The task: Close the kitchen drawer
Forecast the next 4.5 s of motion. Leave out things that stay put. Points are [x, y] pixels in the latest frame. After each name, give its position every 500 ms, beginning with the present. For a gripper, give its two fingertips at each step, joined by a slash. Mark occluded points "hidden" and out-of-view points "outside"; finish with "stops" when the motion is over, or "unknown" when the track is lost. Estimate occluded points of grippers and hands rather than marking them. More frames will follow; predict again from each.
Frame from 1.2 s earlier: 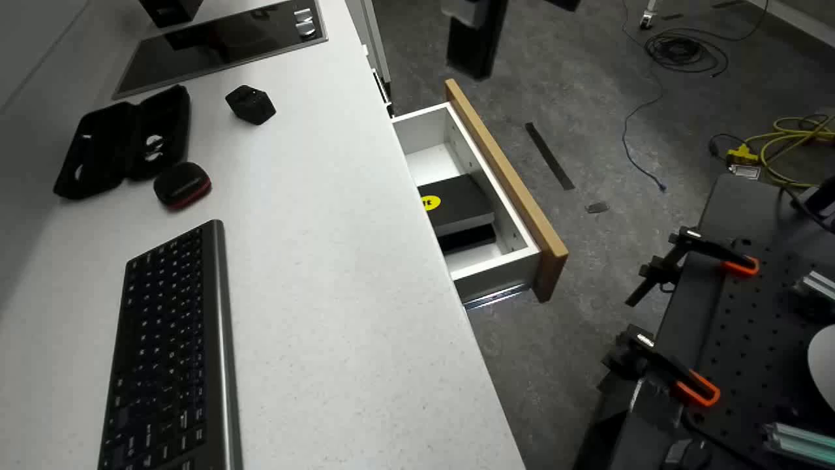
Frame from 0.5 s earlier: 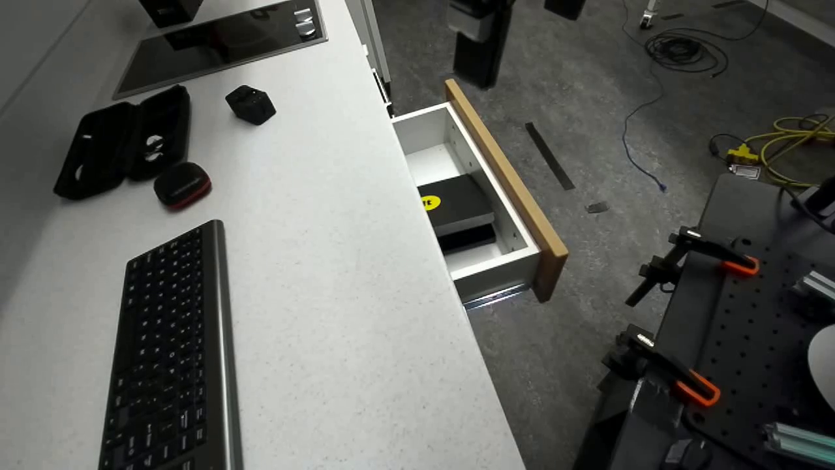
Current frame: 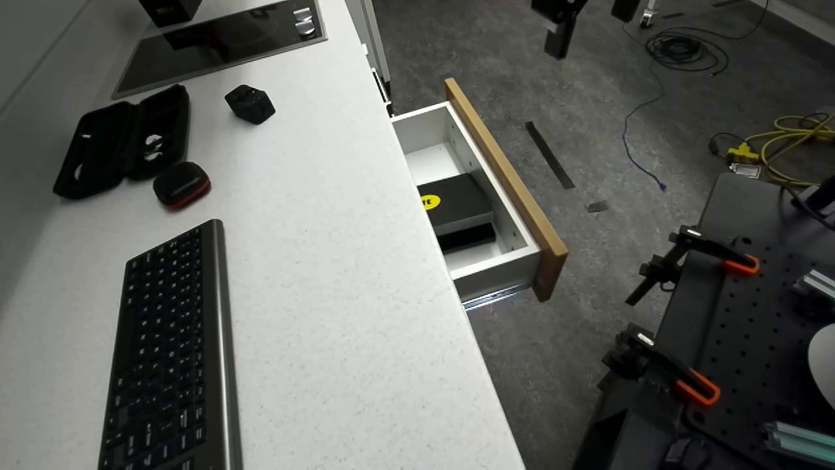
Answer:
white drawer with wooden front: [472, 196] [472, 196] [472, 196] [472, 196] [472, 196] [472, 196] [472, 196] [456, 200] [424, 209] hidden
robot gripper: [556, 55]/[622, 18] [572, 60]/[633, 33] [568, 61]/[628, 34] [560, 78]/[617, 55] [552, 98]/[605, 80] [543, 118]/[592, 105] [525, 142]/[571, 131] [486, 163]/[528, 152] [448, 178]/[488, 164] [423, 191]/[461, 171]

